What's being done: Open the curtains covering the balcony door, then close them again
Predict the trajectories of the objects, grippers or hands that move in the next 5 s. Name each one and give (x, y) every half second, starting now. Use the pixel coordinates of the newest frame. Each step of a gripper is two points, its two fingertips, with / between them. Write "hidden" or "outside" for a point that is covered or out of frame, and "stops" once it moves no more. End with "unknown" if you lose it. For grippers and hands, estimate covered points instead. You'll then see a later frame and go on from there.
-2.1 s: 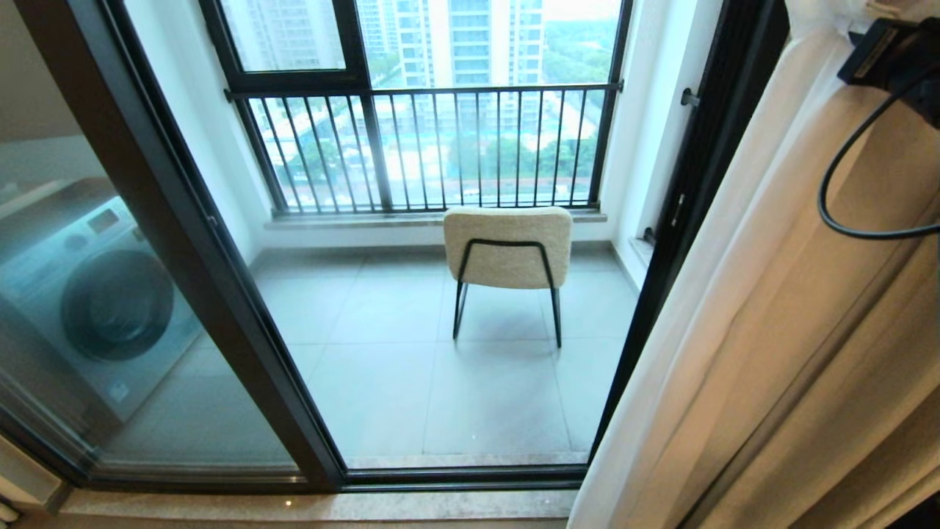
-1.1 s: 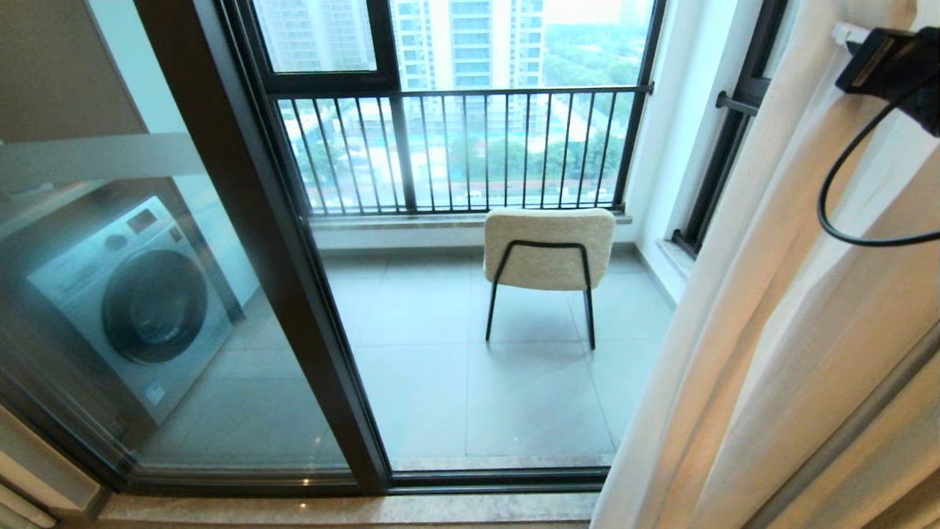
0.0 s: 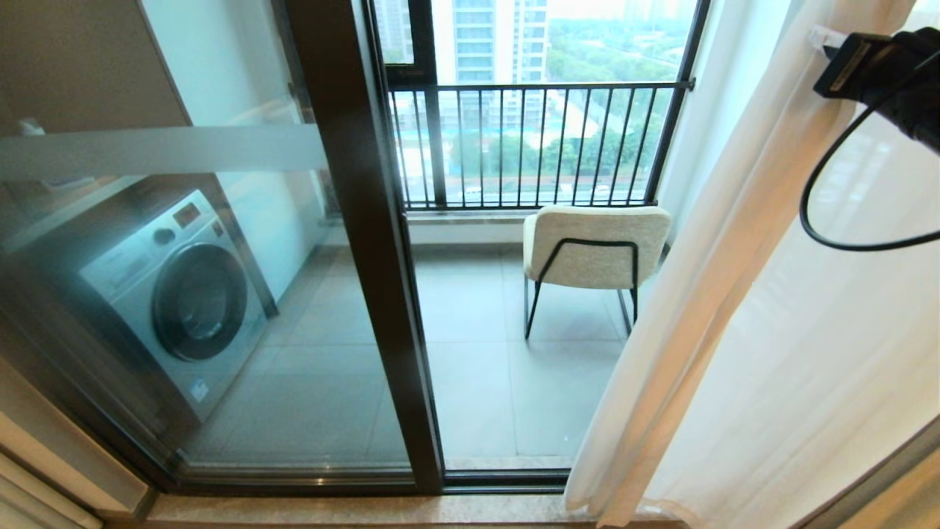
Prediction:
white sheer curtain: (781, 291) (787, 294) (790, 294) (790, 294) (793, 294) (796, 294) (789, 294) (790, 294) (796, 294) (782, 287) (754, 278)
right gripper: (811, 38)/(820, 31) (811, 38)/(820, 31) (811, 38)/(820, 31) (811, 38)/(820, 31) (811, 38)/(820, 31) (809, 40)/(818, 32) (807, 41)/(816, 33) (806, 41)/(815, 34) (808, 43)/(817, 35) (775, 10)/(784, 4) (674, 6)/(683, 1)

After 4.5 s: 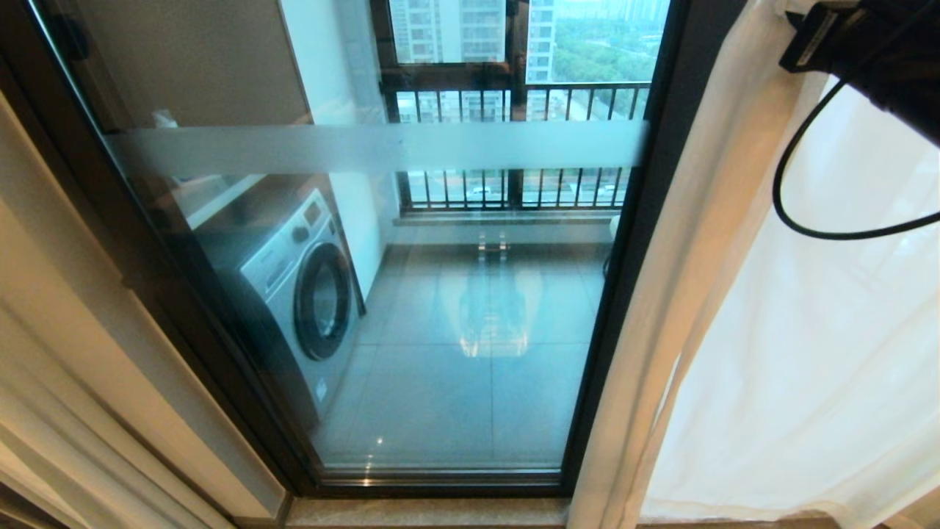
white sheer curtain: (781, 287) (752, 277) (722, 269) (695, 262) (696, 262) (717, 267) (740, 276) (761, 278) (783, 279) (795, 278) (773, 267)
right gripper: (773, 7)/(781, 1) (667, 6)/(676, 1) (564, 17)/(573, 12) (472, 49)/(481, 41) (465, 71)/(474, 64) (524, 82)/(532, 74) (595, 106)/(609, 98) (633, 121)/(680, 105) (671, 137)/(750, 112) (810, 260)/(901, 221) (902, 407)/(938, 394)

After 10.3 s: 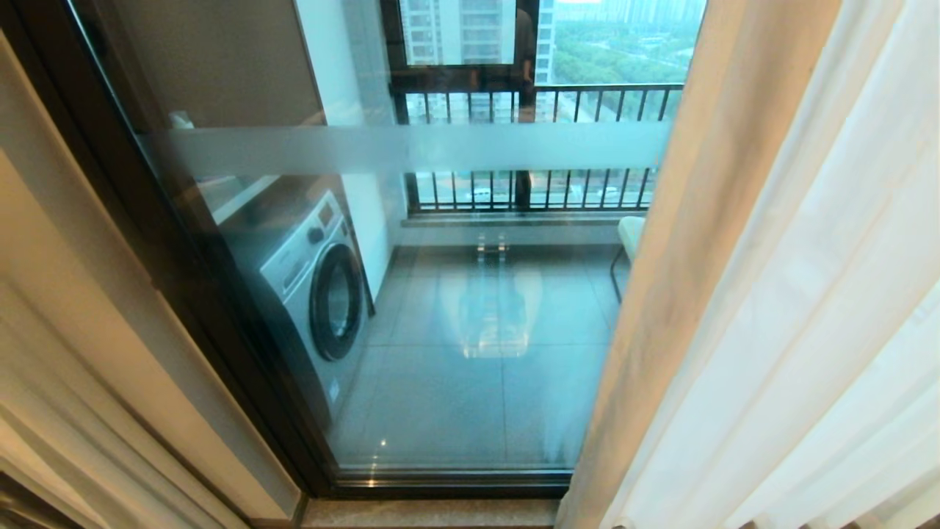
white sheer curtain: (786, 273) (813, 307) (840, 341) (847, 354) (852, 364) stops

